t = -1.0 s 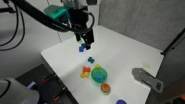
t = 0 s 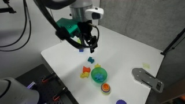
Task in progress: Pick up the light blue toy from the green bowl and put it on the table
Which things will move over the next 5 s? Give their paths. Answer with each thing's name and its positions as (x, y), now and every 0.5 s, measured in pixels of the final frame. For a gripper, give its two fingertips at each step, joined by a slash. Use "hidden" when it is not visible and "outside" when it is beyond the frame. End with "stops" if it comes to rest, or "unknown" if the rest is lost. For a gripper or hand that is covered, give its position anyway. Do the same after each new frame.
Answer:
gripper: (92, 53)/(83, 45) (96, 60)/(88, 52) (97, 68)/(90, 60) (100, 73)/(93, 66) (100, 77)/(94, 70) (101, 81)/(95, 74) (101, 81)/(95, 75) (101, 80)/(95, 74) (100, 80)/(96, 76) (98, 78)/(97, 77) (99, 73)/(99, 73)

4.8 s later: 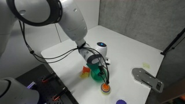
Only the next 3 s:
gripper: (99, 76)/(98, 75) (99, 69)/(99, 68) (91, 58)/(89, 57) (89, 54)/(83, 49) (91, 50)/(84, 45) (90, 45)/(82, 40) (83, 43)/(76, 38)

